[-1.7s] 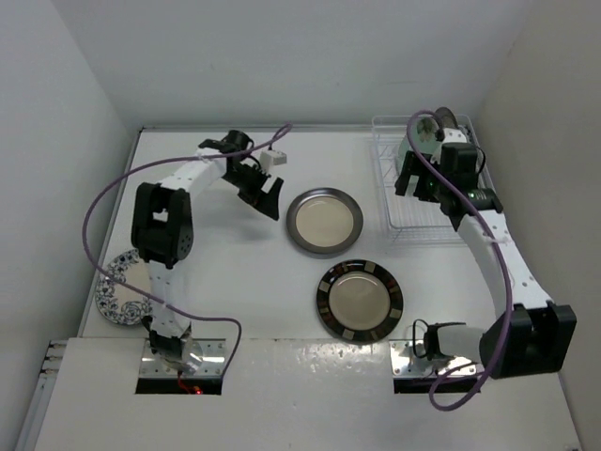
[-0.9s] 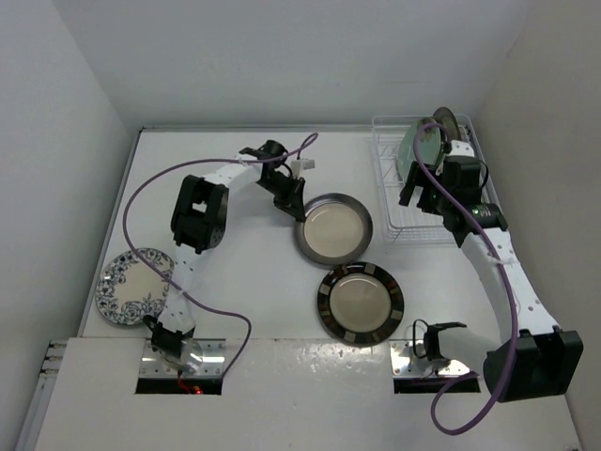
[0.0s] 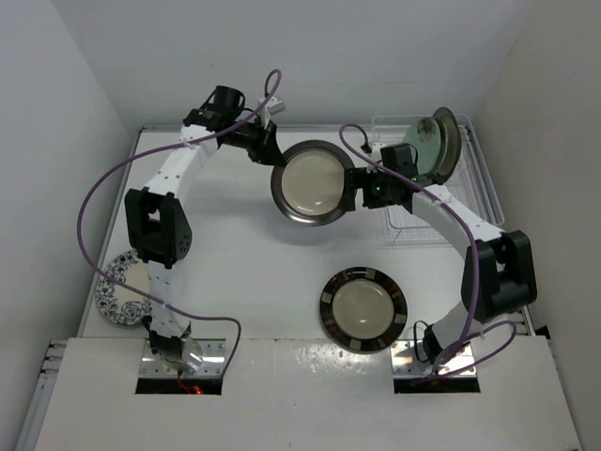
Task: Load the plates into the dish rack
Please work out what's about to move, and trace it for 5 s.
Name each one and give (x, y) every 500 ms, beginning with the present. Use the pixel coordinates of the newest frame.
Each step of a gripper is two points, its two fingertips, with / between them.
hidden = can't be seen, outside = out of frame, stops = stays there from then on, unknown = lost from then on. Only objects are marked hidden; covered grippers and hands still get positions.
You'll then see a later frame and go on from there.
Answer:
gray-rimmed cream plate: (314, 182) (314, 182) (413, 117) (497, 84) (483, 115) (459, 139) (452, 145) (456, 145) stops
robot's left gripper: (287, 164)/(287, 164) (283, 158)/(284, 159) (260, 141)/(275, 150) (246, 149)/(262, 157) (245, 159)/(262, 166) (244, 159)/(261, 166) (243, 158)/(261, 166) (243, 158)/(261, 165) (242, 157)/(260, 165) (156, 181)/(185, 184) (84, 287)/(117, 274)
robot's right gripper: (340, 206)/(368, 202) (329, 191)/(331, 191) (399, 123)/(402, 123) (532, 99)/(537, 99) (494, 139)/(498, 139) (476, 148)/(480, 147) (468, 157)/(471, 157) (470, 152)/(483, 154) (482, 135)/(508, 142) (444, 127)/(487, 129) (330, 168)/(359, 148)

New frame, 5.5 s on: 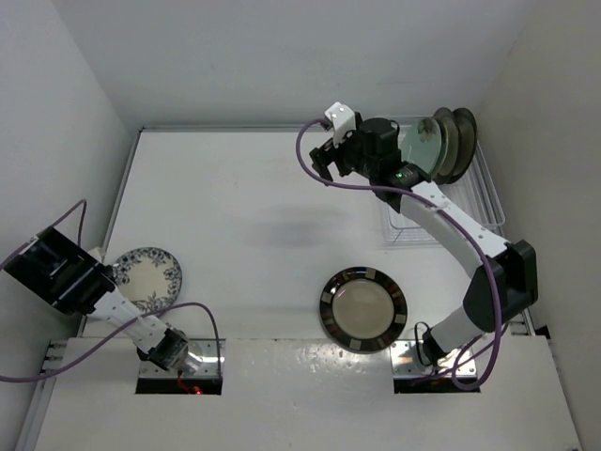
blue floral plate: (144, 283) (163, 238) (198, 206) (255, 190) (284, 167) (318, 141) (412, 103) (404, 148) stops
robot's left gripper: (111, 315)/(125, 308) (129, 274)/(130, 274) (183, 164)/(184, 164) (235, 157)/(235, 158) (239, 150)/(241, 151) (182, 130)/(213, 138) (173, 145)/(204, 151) (175, 148)/(206, 154) (177, 150)/(207, 155) (182, 151)/(211, 157) (226, 174)/(249, 186)
robot's right gripper: (314, 164)/(341, 140) (318, 161)/(345, 136) (293, 174)/(317, 158) (286, 169)/(303, 163) (285, 177)/(286, 177) (352, 120)/(354, 119) (435, 98)/(437, 97) (422, 142)/(424, 142) (411, 133)/(435, 133) (398, 137)/(438, 137) (387, 269)/(419, 282)

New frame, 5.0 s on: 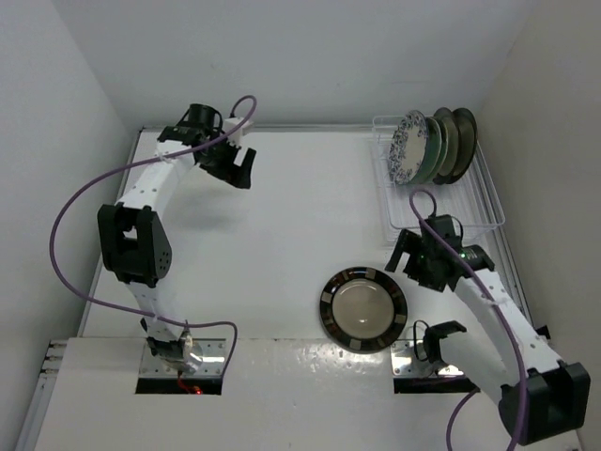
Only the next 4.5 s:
dark striped-rim plate: (363, 309) (363, 309) (337, 282) (344, 202) (374, 141) (407, 136) (403, 141) (398, 147) stops
robot's left gripper: (226, 174)/(249, 186) (231, 178)/(254, 192) (229, 177)/(253, 191) (224, 178)/(248, 192) (211, 178)/(236, 190) (209, 177)/(234, 189) (209, 177)/(234, 190) (208, 177)/(234, 190) (205, 185)/(231, 198) (216, 200)/(240, 212)
robot's right gripper: (387, 269)/(419, 282) (380, 305)/(402, 316) (364, 293)/(366, 294) (364, 182)/(365, 183) (430, 86)/(432, 86) (427, 104)/(428, 104) (415, 119)/(417, 119) (402, 112)/(434, 106) (424, 195)/(458, 210) (416, 275)/(445, 301)

